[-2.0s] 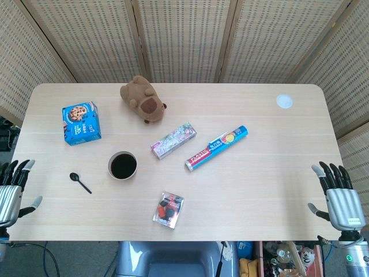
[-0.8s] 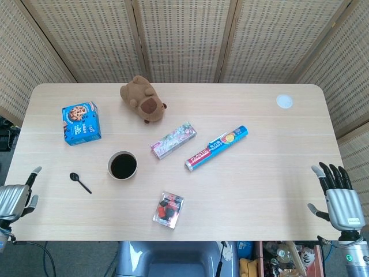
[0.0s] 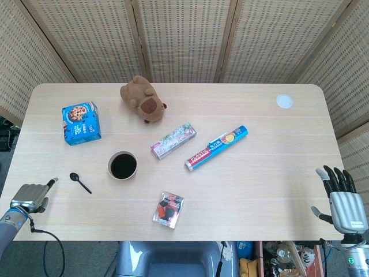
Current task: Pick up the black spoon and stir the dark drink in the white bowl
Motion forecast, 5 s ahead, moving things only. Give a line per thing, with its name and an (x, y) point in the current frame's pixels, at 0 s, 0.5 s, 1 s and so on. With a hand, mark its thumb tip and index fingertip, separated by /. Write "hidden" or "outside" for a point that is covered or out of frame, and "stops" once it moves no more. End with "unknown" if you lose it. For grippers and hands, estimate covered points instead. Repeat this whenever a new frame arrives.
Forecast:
black spoon: (80, 183) (80, 183) (84, 183) (92, 182) (98, 184) (99, 185) (99, 185) (98, 184) (96, 182) (95, 179) (95, 178)
left robot hand: (47, 198)/(57, 179) (55, 196)/(63, 178) (64, 191)/(73, 174) (79, 185)/(87, 169) (89, 185)/(99, 169) (90, 192)/(101, 176) (89, 202)/(100, 185) (87, 204)/(98, 188) (81, 203)/(92, 186) (78, 193)/(88, 177) (78, 184)/(85, 169)
right robot hand: (312, 207)/(317, 170) (314, 209)/(319, 171) (317, 210)/(323, 173) (318, 211)/(325, 174) (319, 212)/(326, 175) (319, 213)/(327, 175) (320, 213)/(328, 176) (321, 214)/(329, 176) (320, 214)/(328, 177) (321, 216)/(329, 179) (322, 216)/(330, 179)

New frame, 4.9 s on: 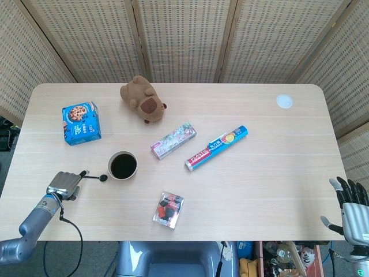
black spoon: (95, 178) (95, 178) (95, 178) (95, 178) (95, 178) (95, 178) (95, 178) (95, 177) (93, 176) (91, 172) (95, 164)
left robot hand: (79, 187)/(88, 171) (74, 173)/(76, 160) (78, 174)/(80, 166) (83, 177)/(84, 170) (86, 178)/(87, 173) (87, 178)/(87, 174) (87, 178)/(88, 175) (87, 179)/(87, 175) (85, 177)/(86, 174) (82, 173)/(83, 169) (86, 164)/(88, 159)
right robot hand: (322, 216)/(330, 179) (321, 216)/(330, 179) (322, 216)/(330, 179) (323, 217)/(333, 180) (325, 218)/(335, 181) (327, 219)/(337, 181) (328, 220)/(339, 182) stops

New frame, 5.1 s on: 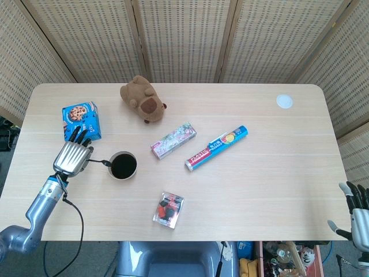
black spoon: (98, 162) (108, 160) (119, 162) (128, 163) (129, 161) (122, 164) (128, 165) (123, 162) (127, 165) (125, 162) (122, 163)
left robot hand: (88, 162)/(91, 158) (103, 159)/(105, 154) (116, 158)/(119, 154) (129, 160)/(132, 156) (130, 157)/(133, 153) (121, 160)/(124, 156) (130, 162)/(133, 158) (122, 157)/(125, 153) (128, 162)/(130, 158) (125, 158)/(128, 154) (121, 159)/(123, 155)
right robot hand: (329, 221)/(340, 184) (329, 222)/(341, 185) (329, 222)/(341, 185) (332, 223)/(345, 186) (336, 225)/(349, 188) (334, 224)/(348, 188) (338, 226)/(353, 190) stops

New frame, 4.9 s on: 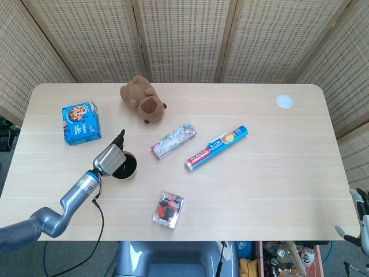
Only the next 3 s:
black spoon: (121, 163) (126, 164) (122, 162) (120, 161) (128, 159) stops
left robot hand: (119, 159)/(122, 155) (127, 160)/(130, 156) (122, 157)/(125, 153) (117, 155)/(121, 149) (112, 158)/(127, 136) (104, 159)/(117, 130) (74, 167)/(80, 136)
right robot hand: (336, 226)/(351, 190) (338, 227)/(353, 190) (336, 227)/(351, 190) (335, 227)/(349, 190) (334, 226)/(348, 190) (333, 224)/(347, 188) (321, 215)/(328, 179)

